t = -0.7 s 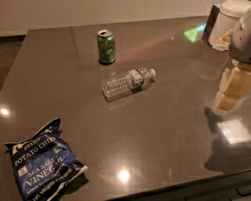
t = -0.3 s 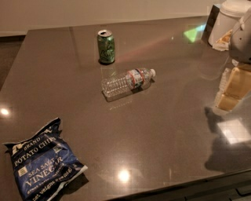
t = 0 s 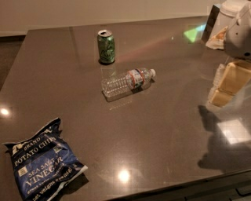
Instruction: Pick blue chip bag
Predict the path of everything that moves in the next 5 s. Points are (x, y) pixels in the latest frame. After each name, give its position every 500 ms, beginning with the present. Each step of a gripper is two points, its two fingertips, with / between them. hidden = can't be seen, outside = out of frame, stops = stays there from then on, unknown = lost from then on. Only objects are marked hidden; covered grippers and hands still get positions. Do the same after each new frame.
robot gripper: (207, 45)/(211, 108) (182, 44)/(186, 108) (158, 47)/(161, 115) (134, 60)/(141, 130) (115, 73)/(126, 145) (100, 87)/(114, 161) (90, 100)/(104, 175) (84, 107)/(93, 182) (79, 114)/(83, 190) (74, 119)/(73, 196) (71, 121)/(66, 199)

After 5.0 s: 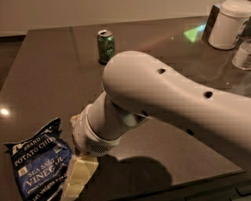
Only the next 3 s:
blue chip bag: (44, 163) (44, 163) (38, 161) (35, 156) (42, 149) (48, 136) (56, 121)
robot gripper: (71, 121)/(66, 199) (66, 126)/(63, 197) (62, 138)/(60, 180) (60, 148)/(60, 162) (65, 143)/(64, 150) (69, 127)/(68, 134) (75, 109)/(74, 115)

